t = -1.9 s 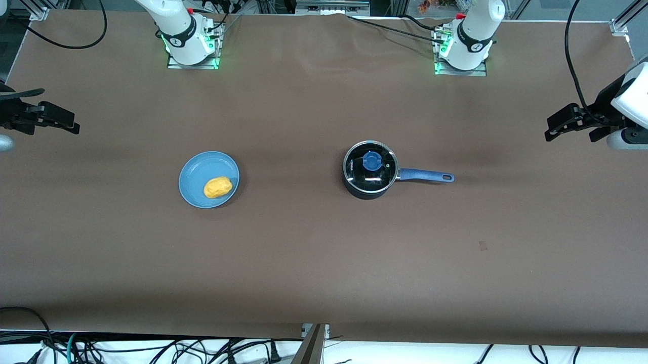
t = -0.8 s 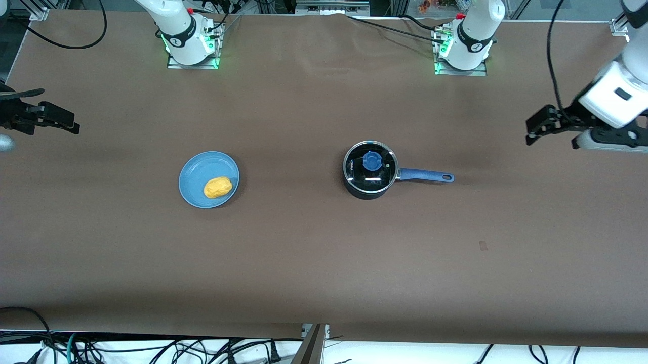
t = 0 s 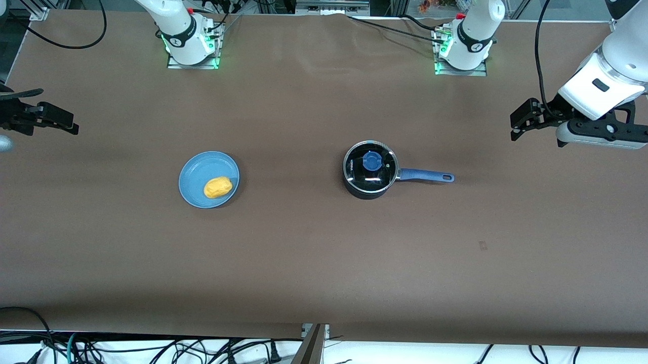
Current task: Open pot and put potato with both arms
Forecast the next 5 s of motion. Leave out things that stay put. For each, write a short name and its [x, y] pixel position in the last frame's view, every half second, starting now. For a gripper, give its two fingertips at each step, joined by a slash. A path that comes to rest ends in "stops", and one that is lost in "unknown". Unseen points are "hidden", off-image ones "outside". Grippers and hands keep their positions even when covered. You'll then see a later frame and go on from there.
robot's left gripper: [514, 137]/[556, 142] [524, 138]/[567, 142] [525, 131]/[568, 134] [526, 130]/[569, 133] [524, 130]/[567, 134] [519, 133]/[562, 137] [499, 133]/[536, 138] [413, 141]/[445, 142] [362, 145]/[390, 142] [355, 154]/[383, 152] [357, 163]/[384, 162]
robot's right gripper: [34, 132]/[76, 131] [34, 132]/[76, 131] [35, 132]/[76, 131] [35, 132]/[76, 131] [37, 133]/[78, 131] [54, 143]/[93, 141] [59, 146]/[98, 143] [83, 141]/[119, 152] [134, 165]/[160, 186] [186, 187]/[203, 211] [203, 185]/[216, 210]

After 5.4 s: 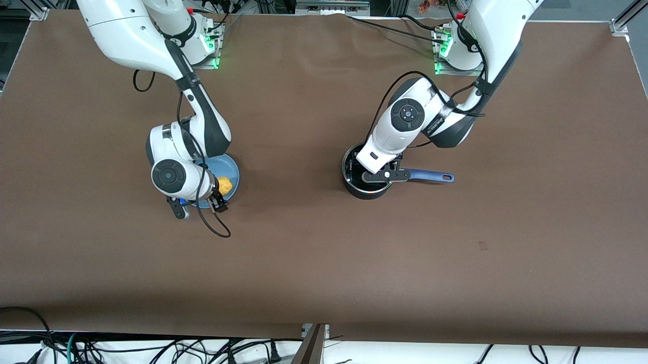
glass pot lid with blue knob: [370, 168] [400, 172] [430, 176] [463, 179] [509, 183] [510, 188] [511, 194] stops
yellow potato: [218, 187] [218, 187] [218, 187] [217, 187] [222, 190] [266, 187] [330, 180] [360, 170] [369, 171] [367, 180] [366, 179]
robot's left gripper: [360, 164]/[380, 163] [363, 163]/[377, 163] [380, 162]/[395, 162] [463, 176]/[477, 180] [506, 179]/[519, 185] [507, 185]/[517, 191] [506, 185]/[524, 196] [514, 184]/[538, 198] [538, 170]/[566, 187] [527, 140]/[563, 157] [511, 130]/[552, 143]
robot's right gripper: [211, 178]/[223, 202] [212, 173]/[222, 198] [213, 171]/[223, 194] [216, 176]/[222, 191] [213, 182]/[221, 196] [259, 177]/[272, 189] [328, 172]/[343, 180] [355, 160]/[371, 165] [357, 157]/[380, 164] [316, 158]/[346, 165] [227, 164]/[263, 167]

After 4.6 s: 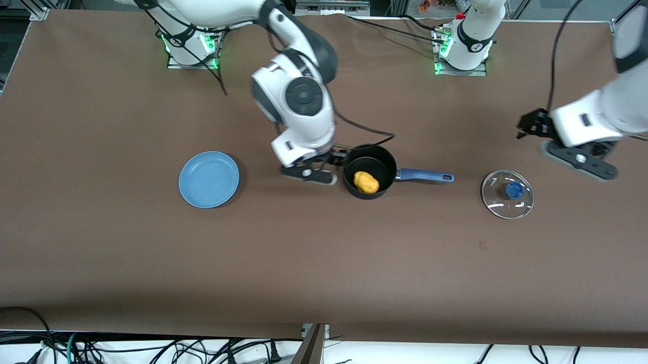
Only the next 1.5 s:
robot's left gripper: [520, 135]/[556, 152] [515, 129]/[556, 142] [521, 126]/[560, 136] [514, 122]/[553, 130]
robot's right gripper: [305, 161]/[336, 167] [213, 165]/[250, 168] [99, 159]/[140, 162] [44, 123]/[85, 130]

